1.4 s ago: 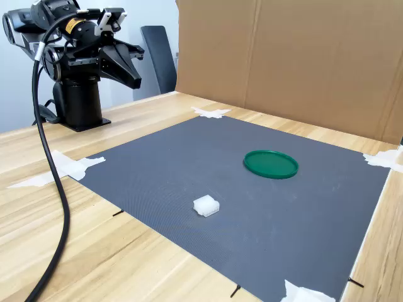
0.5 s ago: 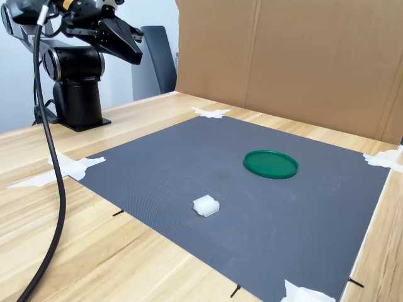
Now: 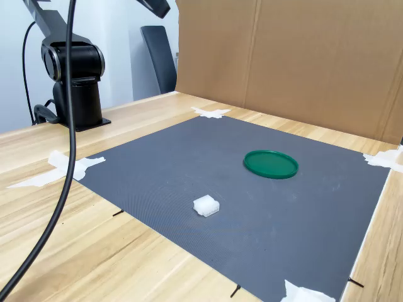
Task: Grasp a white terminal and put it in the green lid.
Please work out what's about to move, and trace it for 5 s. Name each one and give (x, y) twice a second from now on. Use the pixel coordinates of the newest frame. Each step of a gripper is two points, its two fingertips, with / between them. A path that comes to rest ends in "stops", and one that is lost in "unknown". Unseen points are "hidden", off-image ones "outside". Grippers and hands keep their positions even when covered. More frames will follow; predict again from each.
gripper: (164, 18)/(164, 18) (184, 23)/(184, 23) (250, 18)/(250, 18) (266, 45)/(266, 45) (302, 33)/(302, 33) (222, 85)/(222, 85) (225, 109)/(225, 109) (198, 96)/(198, 96) (191, 94)/(191, 94) (218, 93)/(218, 94) (248, 66)/(245, 79)

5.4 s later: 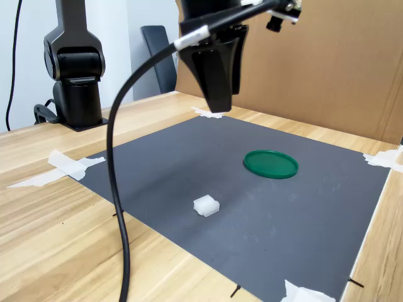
white terminal block: (207, 206) (207, 206) (207, 206) (207, 206) (207, 206) hidden (254, 127) (267, 145) (265, 157) stops
gripper: (225, 99)/(212, 116) (191, 129)/(180, 153) (198, 169)/(196, 196) (197, 188)/(196, 217) (205, 192)/(204, 212) (211, 137)/(212, 149) (257, 113)/(267, 121) (262, 149)/(271, 159) (260, 141)/(277, 158) (282, 54)/(290, 54) (194, 41)/(194, 41)

